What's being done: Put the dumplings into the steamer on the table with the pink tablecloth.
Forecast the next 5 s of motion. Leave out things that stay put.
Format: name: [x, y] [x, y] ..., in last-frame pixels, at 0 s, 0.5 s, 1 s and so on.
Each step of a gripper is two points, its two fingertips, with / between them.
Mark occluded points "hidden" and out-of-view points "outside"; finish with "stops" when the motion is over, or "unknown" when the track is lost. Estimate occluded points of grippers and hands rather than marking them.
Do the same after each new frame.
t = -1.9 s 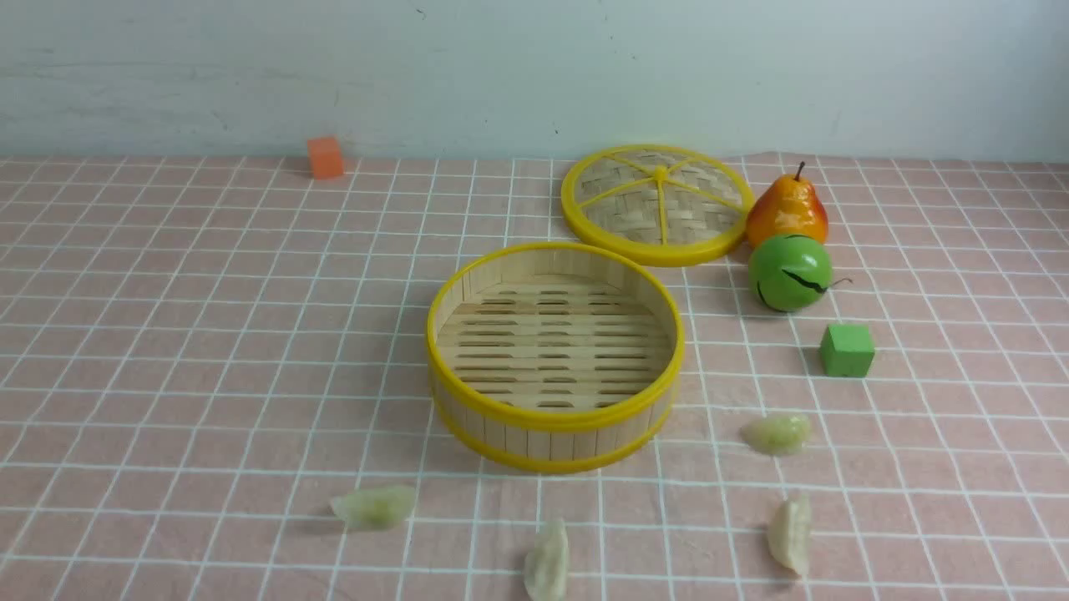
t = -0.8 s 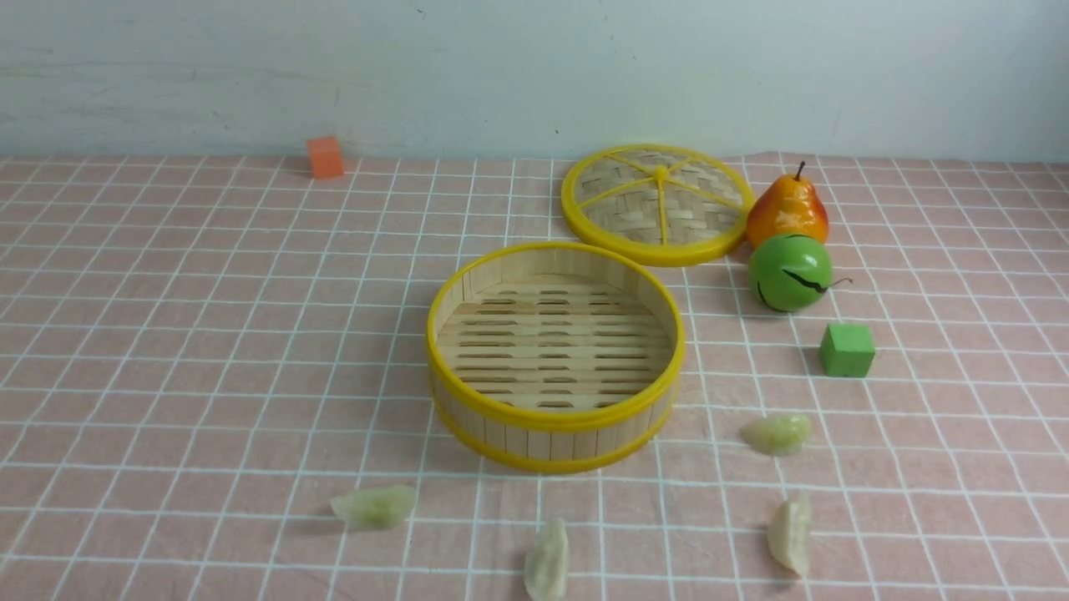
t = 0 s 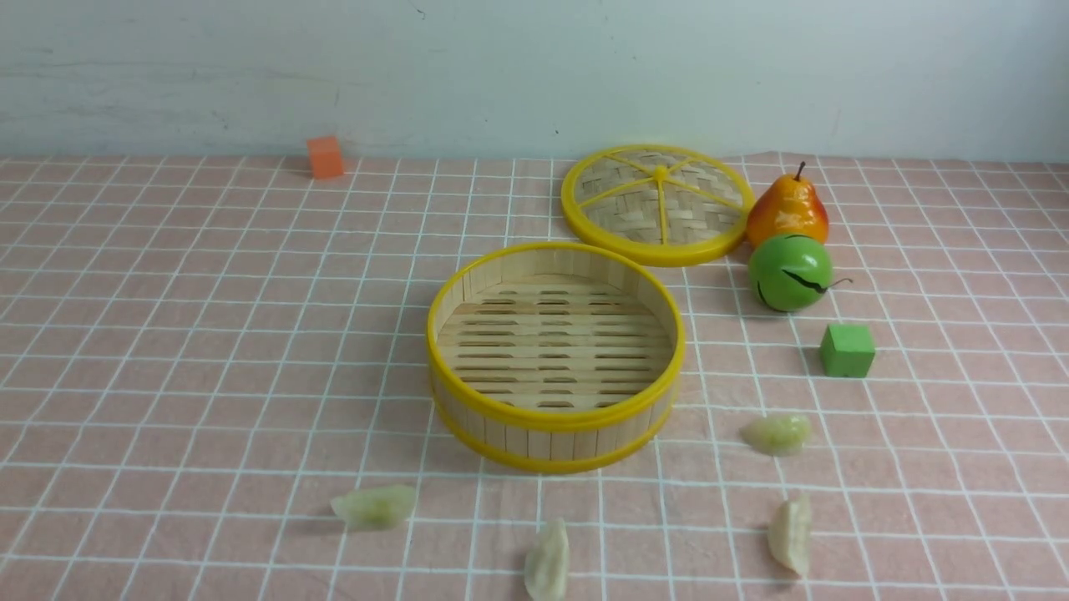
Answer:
pale green dumpling: [374, 507] [374, 507] [374, 507] [374, 507] [374, 507] hidden hidden [496, 332] [503, 328] hidden hidden
robot's left gripper: outside outside outside [78, 531]/[79, 531] [251, 486]/[290, 515] [353, 482]/[388, 537] [392, 421]/[417, 442] [491, 304]/[521, 310] [464, 325]/[526, 340] [484, 355]/[566, 377] [502, 540]/[582, 561]
robot's right gripper: outside outside outside [993, 458]/[993, 458] outside outside outside outside outside outside outside

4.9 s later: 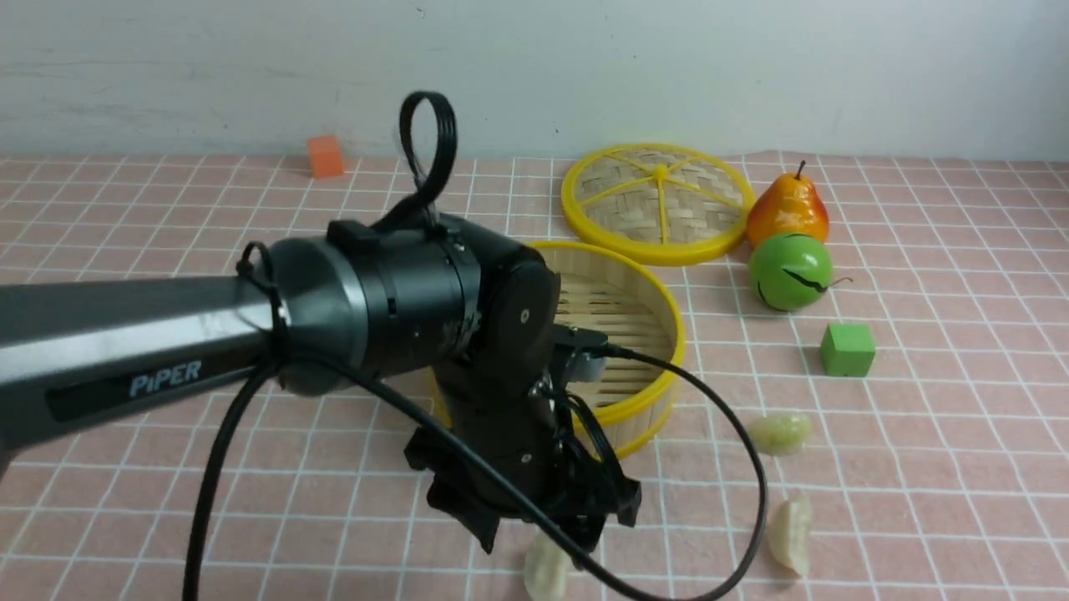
whitish dumpling: [546, 561] [536, 563] [601, 342] [577, 352] [569, 359] stops
whitish dumpling: [790, 536] [790, 536] [790, 536] [790, 536] [790, 536] [790, 536] [763, 485] [718, 401] [682, 349] [657, 344] [633, 339]
robot's left gripper: [495, 531]/[577, 556] [521, 564]/[560, 574] [596, 345]/[635, 356] [549, 364]/[587, 373] [514, 216]/[571, 230] [292, 55]/[292, 55] [81, 545]/[81, 545] [71, 577]/[71, 577] [92, 540]/[92, 540] stops
robot's right gripper: outside outside outside outside outside [863, 482]/[885, 474] [735, 521]/[811, 501] [749, 527]/[786, 514] [605, 309]/[638, 296] [599, 341]/[641, 326] [683, 288]/[731, 251]

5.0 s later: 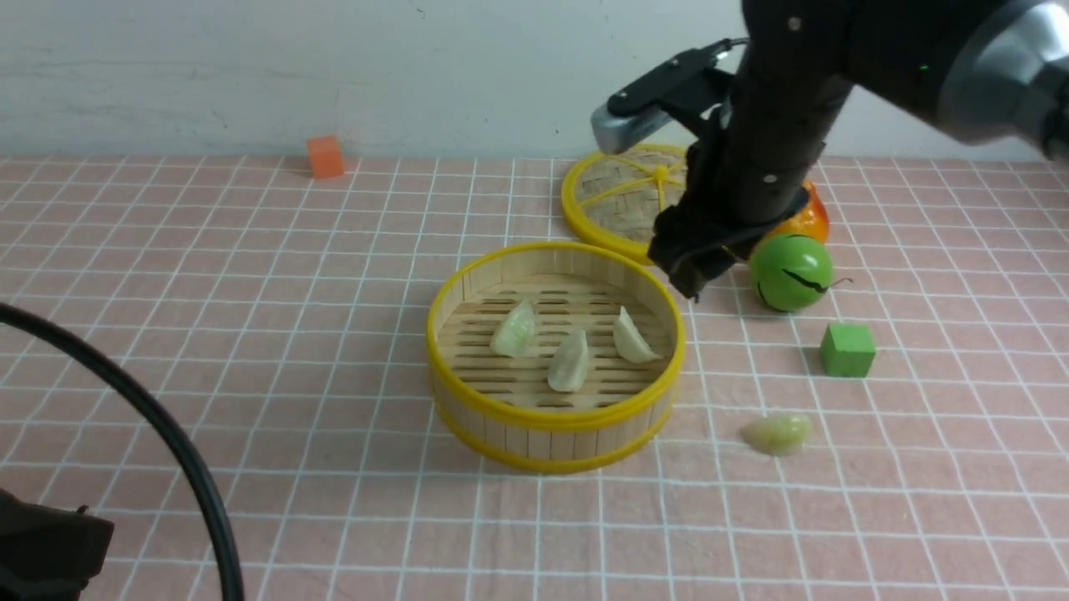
yellow-green dumpling: [777, 434] [779, 433] [788, 431] [628, 337] [529, 367] [514, 381] stops
robot's left gripper: [89, 545]/[89, 545] [90, 545]/[91, 545] [95, 541]/[98, 542] [113, 501]/[117, 502] [115, 514]/[121, 516] [110, 536]/[116, 539] [111, 527]/[119, 531] stops
robot's right gripper: [683, 288]/[731, 251] [789, 425]/[813, 385] [768, 445]/[776, 425] [610, 312]/[630, 292] [490, 386]/[511, 366] [539, 309]/[572, 272] [733, 214]/[733, 214] [1003, 347]/[1004, 345] outside outside outside

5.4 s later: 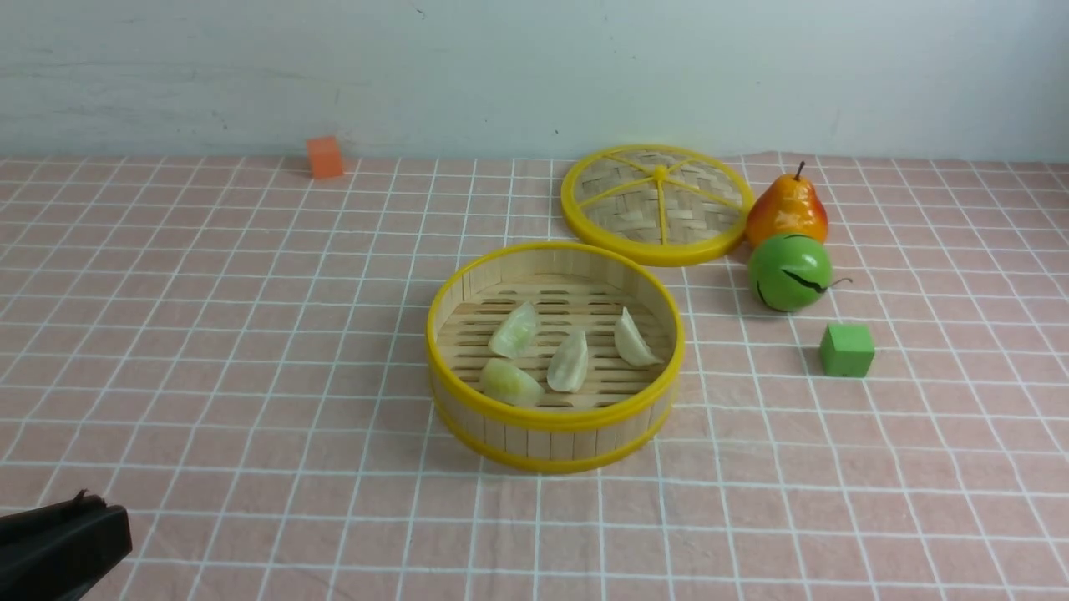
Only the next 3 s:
robot's left gripper: [107, 525]/[123, 533] [107, 525]/[123, 533] [140, 529]/[154, 536] outside outside outside outside

